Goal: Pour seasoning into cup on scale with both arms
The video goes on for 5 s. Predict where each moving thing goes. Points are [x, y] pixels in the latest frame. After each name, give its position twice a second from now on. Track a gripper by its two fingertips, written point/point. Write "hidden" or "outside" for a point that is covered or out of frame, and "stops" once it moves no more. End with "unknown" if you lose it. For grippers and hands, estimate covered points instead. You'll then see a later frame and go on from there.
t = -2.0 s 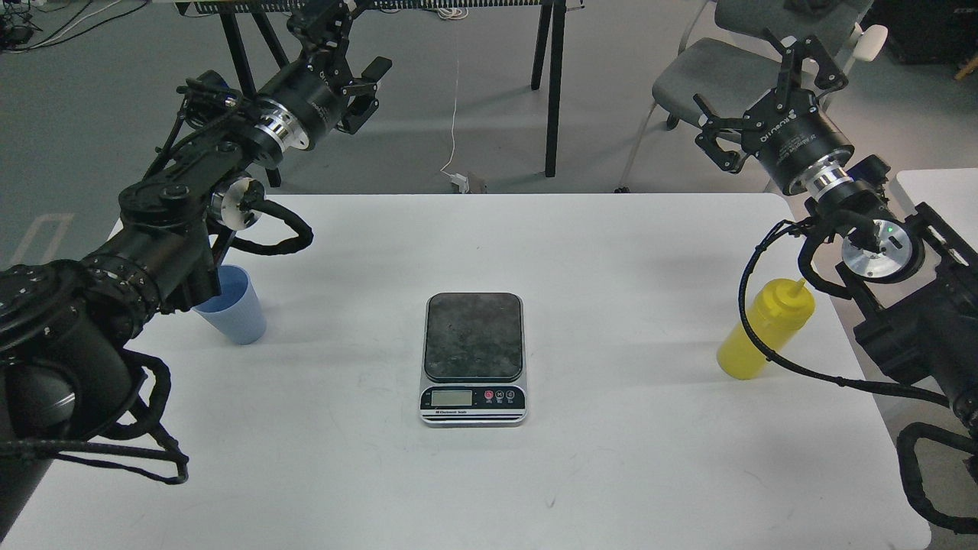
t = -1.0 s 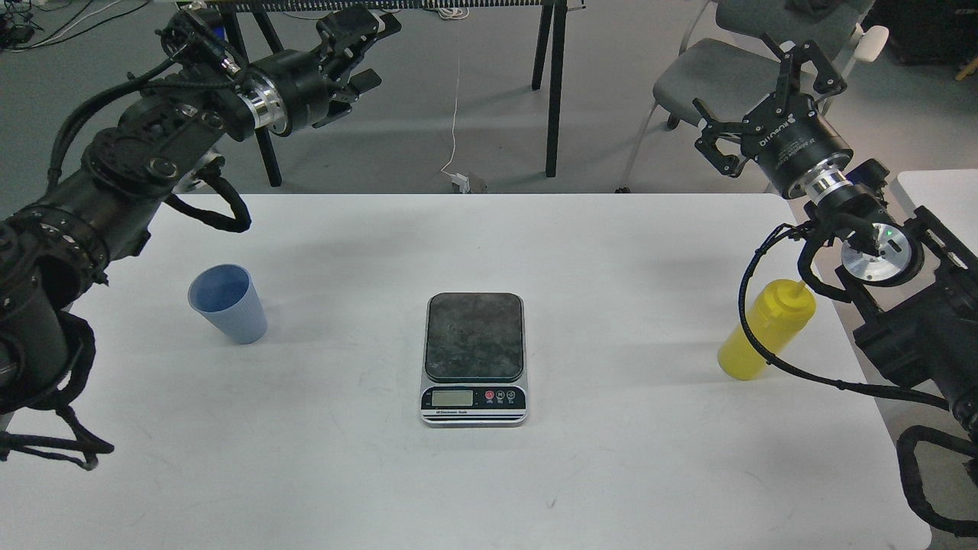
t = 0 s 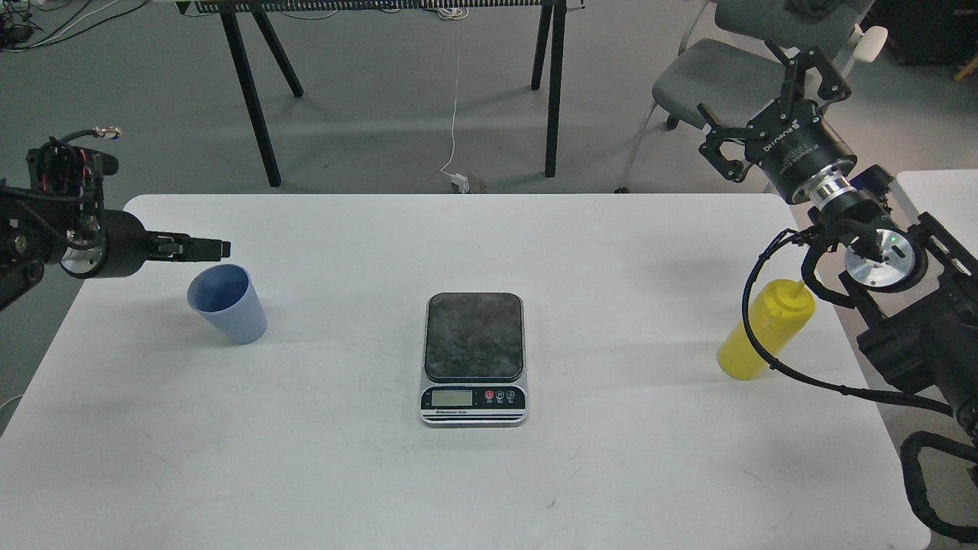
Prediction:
blue plastic cup: [228, 304] [228, 304] [231, 304] [235, 304] [310, 278] [441, 286] [471, 296] [479, 310] [491, 303] stops
robot's left gripper: [226, 249]/[178, 243] [222, 273]/[179, 269] [223, 285]/[211, 284] [213, 290]/[213, 290] [296, 256]/[296, 256] [429, 256]/[429, 256] [461, 270]/[461, 270] [470, 285]/[469, 284] [479, 281]/[471, 275] [485, 278]/[471, 268] outside/[416, 11]
robot's right gripper: [769, 41]/[705, 99] [767, 42]/[704, 100] [767, 42]/[703, 100] [764, 42]/[700, 101] [765, 43]/[701, 101] [775, 37]/[708, 95] [783, 32]/[715, 89] [784, 30]/[715, 88] [779, 33]/[711, 90] [779, 33]/[711, 90] [800, 36]/[728, 89]

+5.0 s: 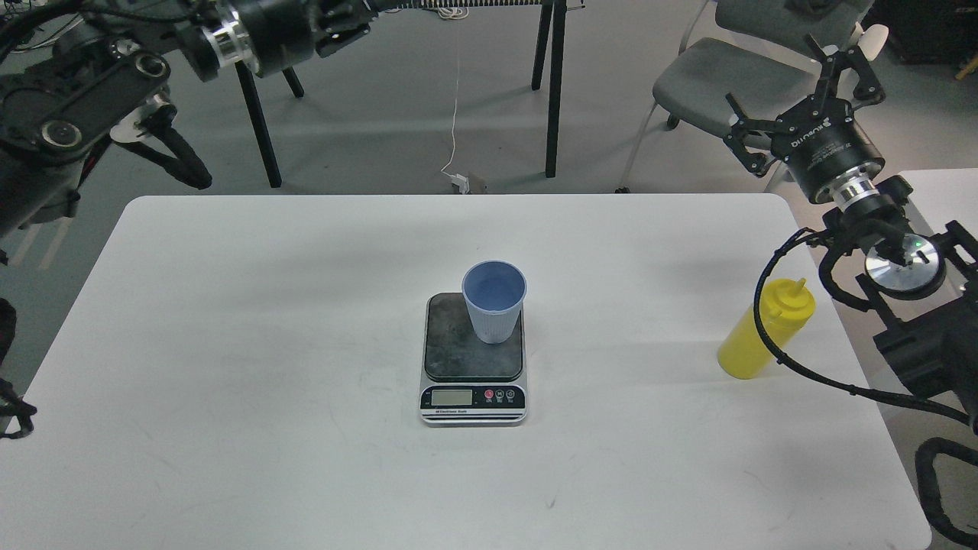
yellow squeeze bottle: [766, 328] [766, 328] [766, 328] [766, 328] [765, 328] [760, 322] [731, 181] [525, 122] [457, 128] [458, 133] [468, 141]
robot's left gripper: outside/[412, 4] outside/[245, 19] [189, 40]/[222, 87] [185, 56]/[218, 102] [181, 56]/[214, 102] [169, 59]/[203, 105] [172, 47]/[207, 94] [201, 31]/[235, 79] [217, 28]/[250, 76] stops
robot's right gripper: [802, 36]/[729, 89] outside/[925, 141] [940, 318]/[868, 342] [840, 346]/[778, 368] [807, 310]/[745, 331] [754, 296]/[744, 299] [745, 191]/[735, 199] [504, 114]/[509, 121] [428, 146]/[436, 145] [442, 147]/[450, 143] [463, 160]/[471, 156]

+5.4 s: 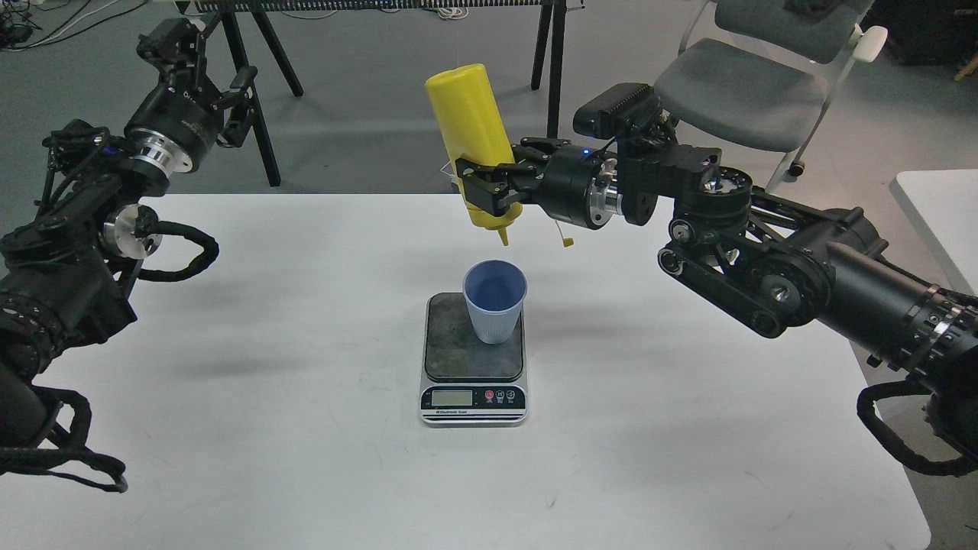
yellow squeeze bottle: [475, 147] [578, 95] [746, 158] [787, 259] [779, 302] [777, 324] [780, 329] stops
robot's left gripper: [213, 19]/[247, 68] [228, 23]/[260, 72] [238, 24]/[270, 73] [253, 32]/[283, 80] [255, 38]/[284, 86] [251, 35]/[281, 84] [253, 34]/[283, 82] [255, 31]/[285, 80] [250, 35]/[280, 83] [253, 37]/[284, 86] [263, 31]/[294, 81]
robot's right gripper: [458, 165]/[466, 161] [516, 77]/[516, 88] [780, 122]/[766, 127] [785, 235]/[771, 237] [792, 284]/[769, 286] [790, 305]/[755, 307] [805, 314]/[740, 319] [812, 367]/[746, 374] [882, 378]/[810, 391] outside outside/[898, 100]

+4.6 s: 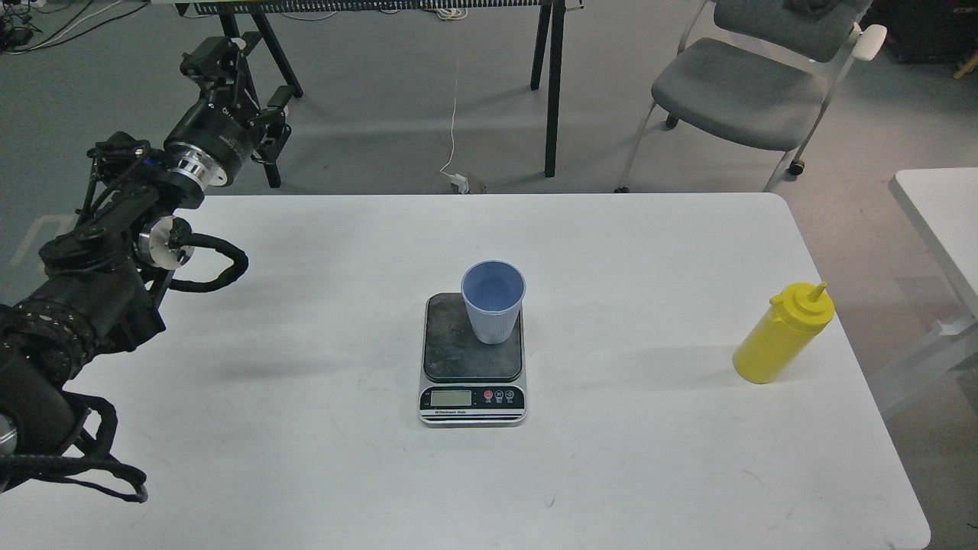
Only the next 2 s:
robot's left gripper: [255, 38]/[286, 87] [263, 31]/[294, 80] [265, 29]/[296, 79] [265, 14]/[297, 66] [213, 42]/[246, 93]
robot's right gripper: outside [875, 43]/[804, 100] [720, 53]/[658, 104] [714, 46]/[653, 98] [741, 31]/[677, 85]

